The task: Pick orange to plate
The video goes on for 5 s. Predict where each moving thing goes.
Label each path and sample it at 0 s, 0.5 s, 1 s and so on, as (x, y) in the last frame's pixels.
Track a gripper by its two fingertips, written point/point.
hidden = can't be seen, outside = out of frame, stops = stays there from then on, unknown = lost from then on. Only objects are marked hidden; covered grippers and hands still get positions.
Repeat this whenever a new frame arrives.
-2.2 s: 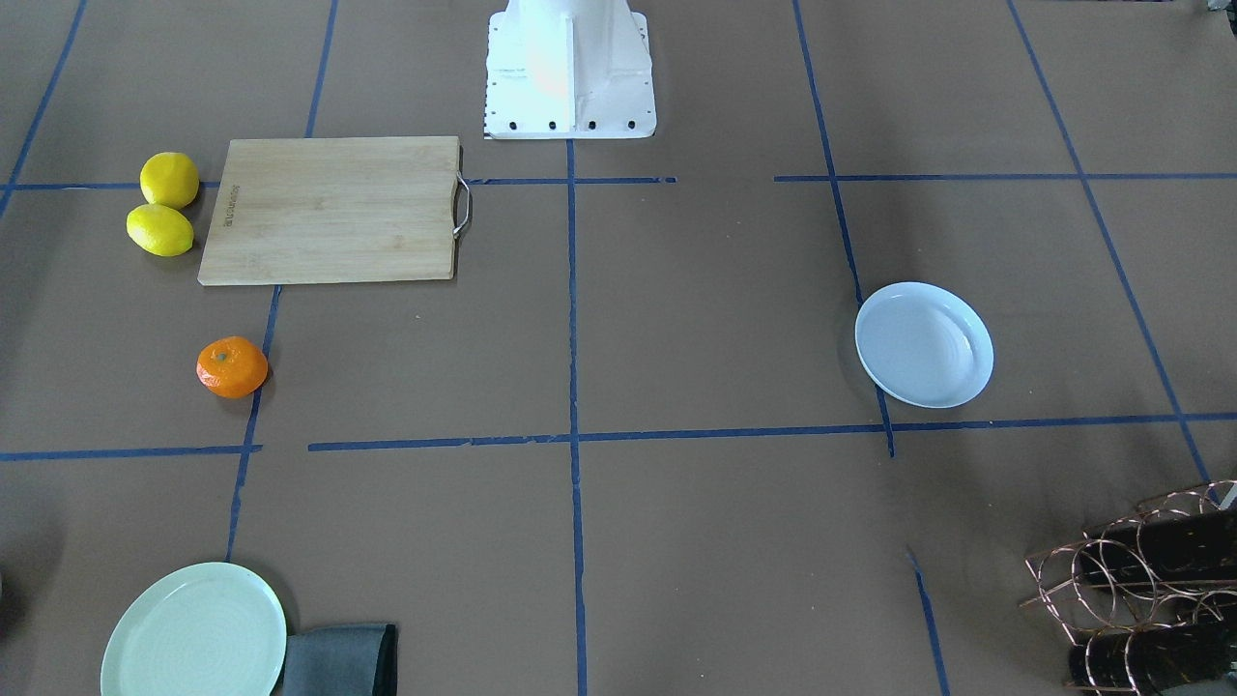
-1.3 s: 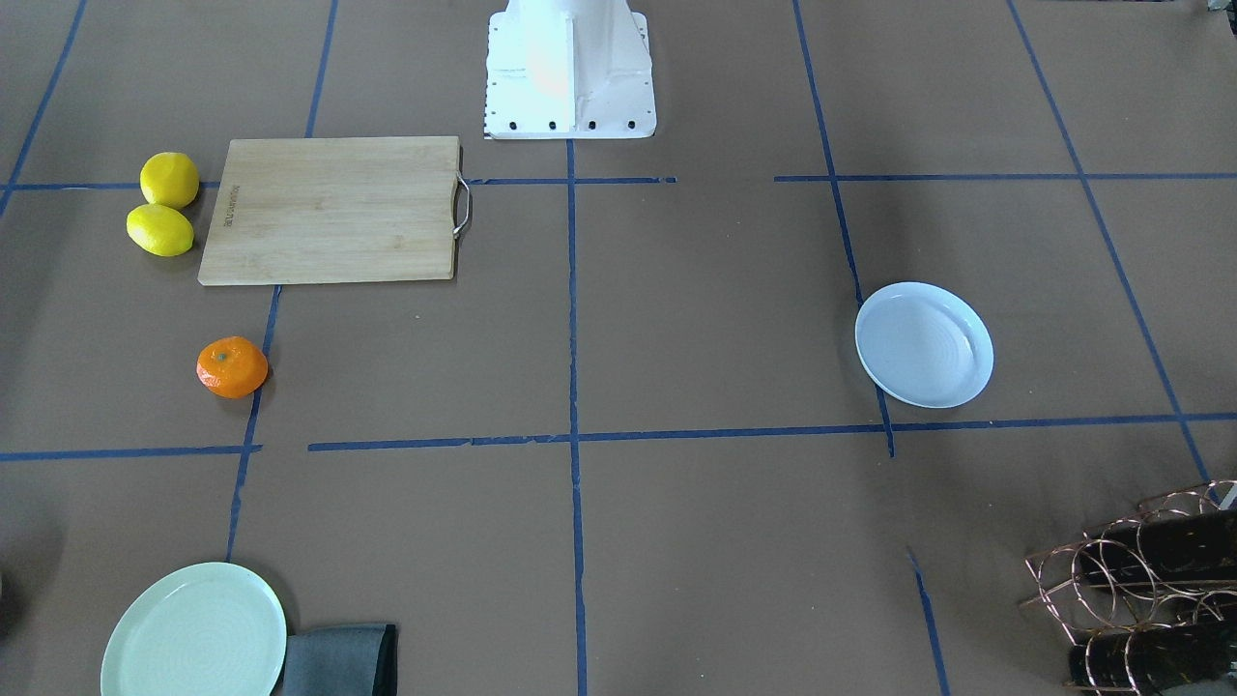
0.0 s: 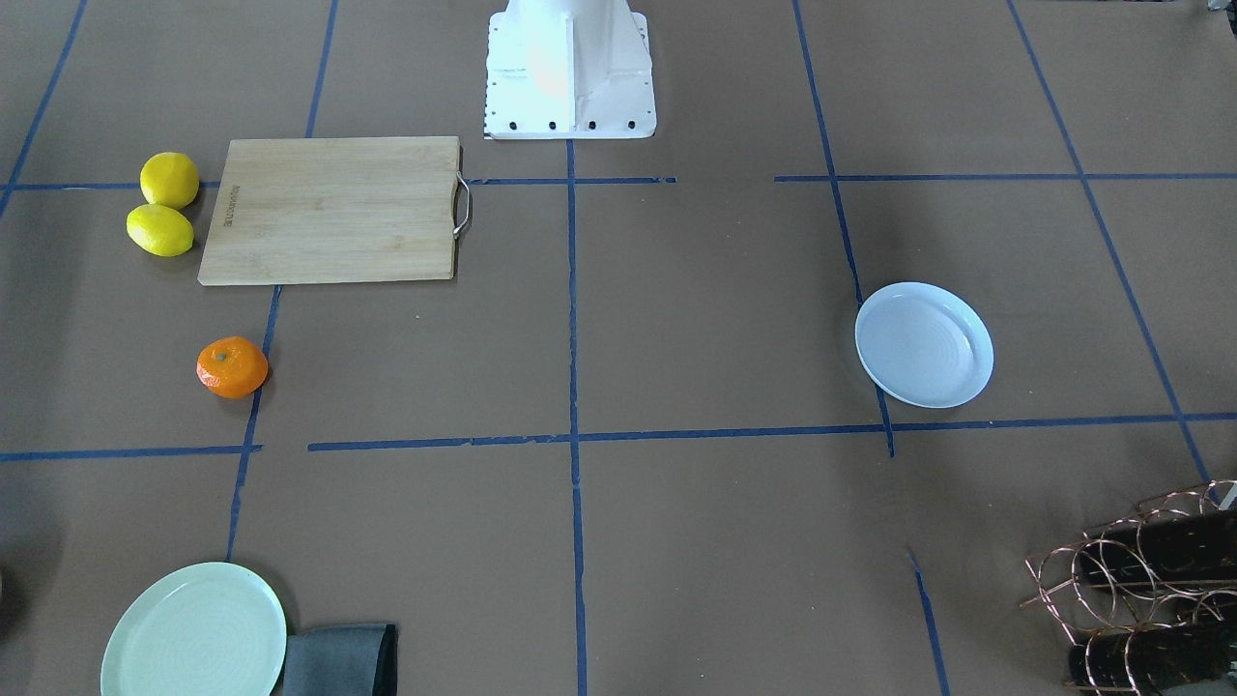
pale blue plate: (924, 344) (924, 344) (924, 344) (924, 344) (924, 344) (924, 344) (923, 343) (919, 340) (890, 339) (788, 353) (687, 366)
robot's left gripper: outside (1203, 312)/(1141, 305) (1110, 309)/(1050, 303) (1040, 313)/(982, 311) (1013, 323)/(956, 323) (1003, 334)/(958, 334) (994, 337)/(961, 337) (974, 337)/(972, 337) (987, 334)/(985, 334) (982, 367)/(981, 367) (780, 362)/(778, 362)

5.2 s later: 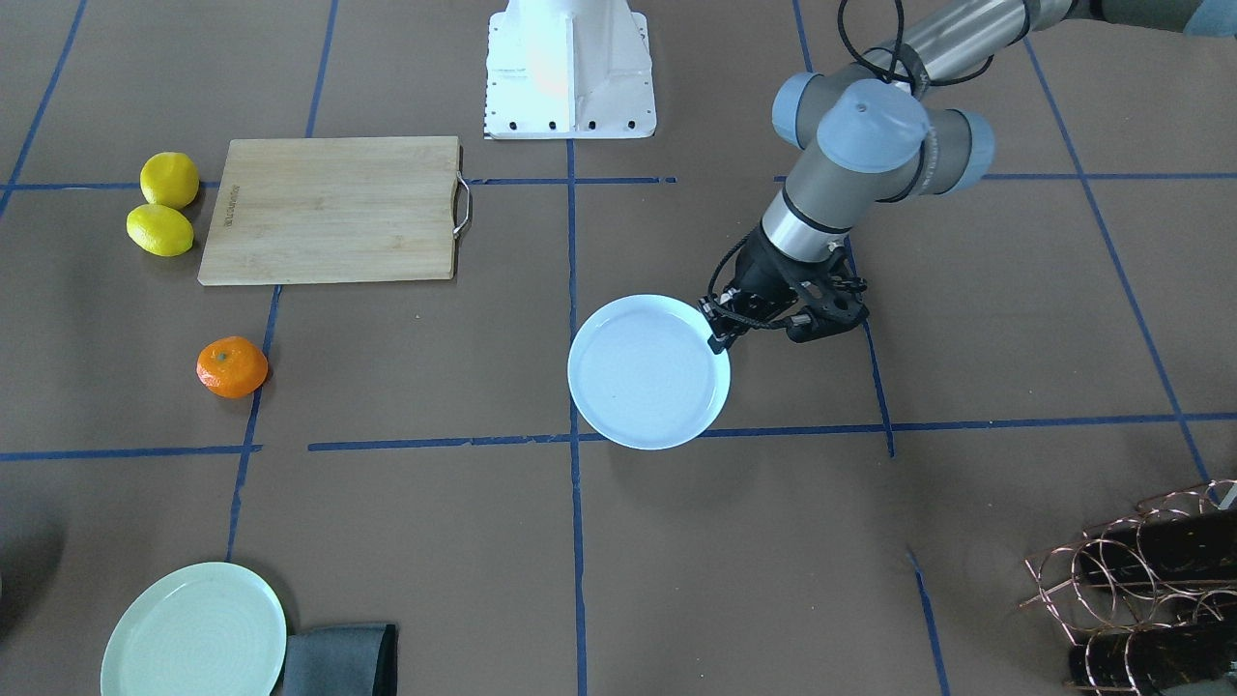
pale blue plate: (649, 371) (606, 352) (574, 339) stops
orange: (232, 367) (232, 367) (232, 367) (232, 367) (232, 367) (232, 367) (232, 367) (235, 368) (238, 369) (239, 369) (312, 365)
robot's left gripper: (720, 349)/(718, 350) (652, 321)/(650, 322) (636, 316)/(634, 316) (667, 314)/(624, 322) (706, 302)/(643, 310) (728, 296)/(665, 305) (731, 296)/(668, 304) (731, 295)/(668, 303) (730, 294)/(667, 302) (730, 294)/(667, 302) (753, 299)/(687, 305)
robot's right gripper: outside (17, 313)/outside (66, 322)/outside (134, 334)/(52, 338) (210, 351)/(131, 358) (251, 356)/(175, 365) (260, 359)/(186, 368) (271, 359)/(198, 368) (283, 369)/(211, 380) (277, 371)/(211, 381) (282, 365)/(222, 376)

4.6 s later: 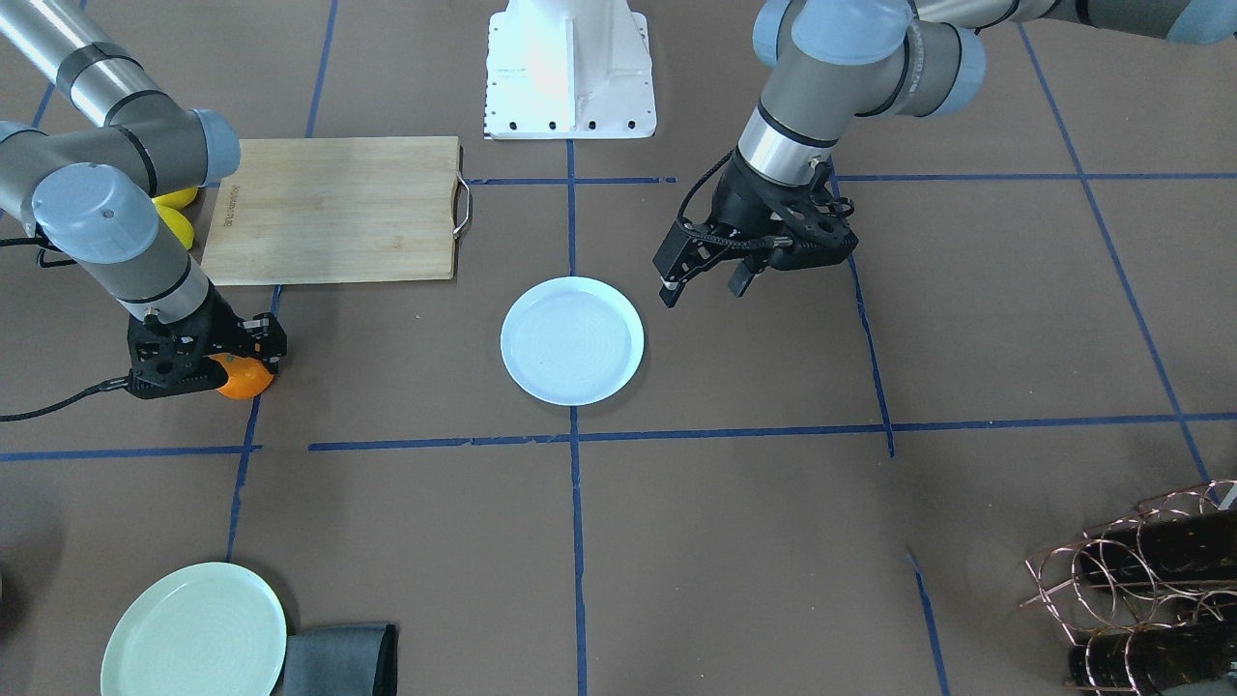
orange: (240, 369) (332, 364) (424, 359) (508, 353) (542, 342) (572, 333) stops
robot's left gripper: (731, 293)/(667, 302) (766, 300)/(697, 305) (882, 311)/(804, 309) (1081, 325)/(989, 318) (1164, 325)/(1066, 317) (1171, 325)/(1074, 318) (1221, 324)/(1122, 313) outside outside outside outside
robot's right gripper: (275, 372)/(214, 381) (289, 363)/(228, 374) (390, 357)/(329, 369) (546, 356)/(487, 362) (601, 343)/(547, 348) (603, 338)/(548, 342) (608, 344)/(537, 350) (457, 346)/(374, 359) (181, 353)/(85, 375) outside outside

